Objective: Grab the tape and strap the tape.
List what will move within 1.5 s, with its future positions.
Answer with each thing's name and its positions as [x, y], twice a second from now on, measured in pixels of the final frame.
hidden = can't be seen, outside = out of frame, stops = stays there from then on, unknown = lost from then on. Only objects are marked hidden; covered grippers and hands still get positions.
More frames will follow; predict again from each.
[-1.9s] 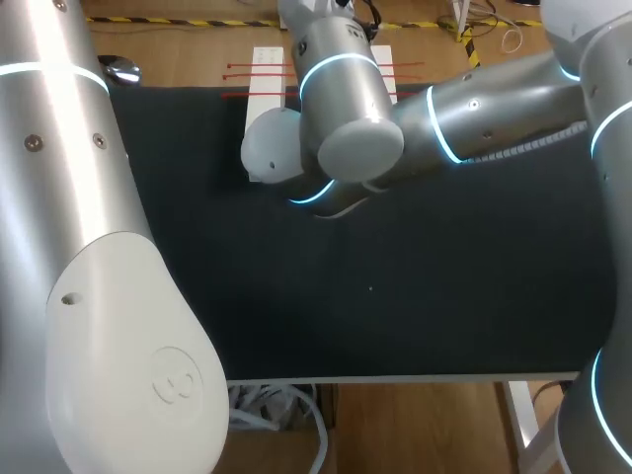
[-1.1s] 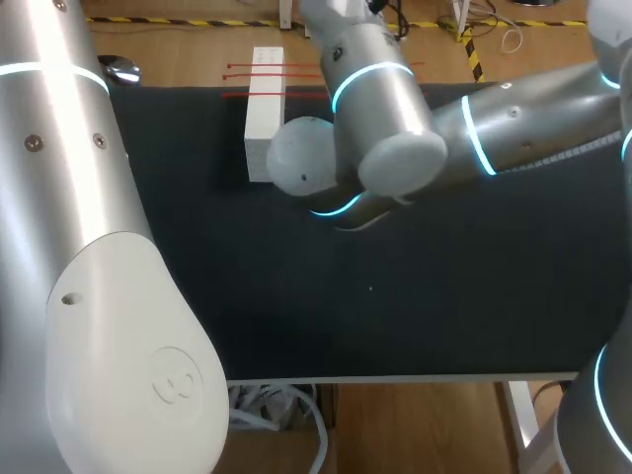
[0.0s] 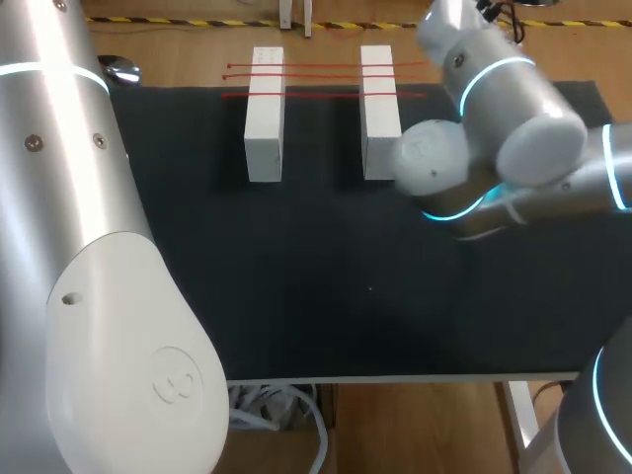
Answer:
red zip tie: hidden [355, 30] [327, 44] [309, 52]

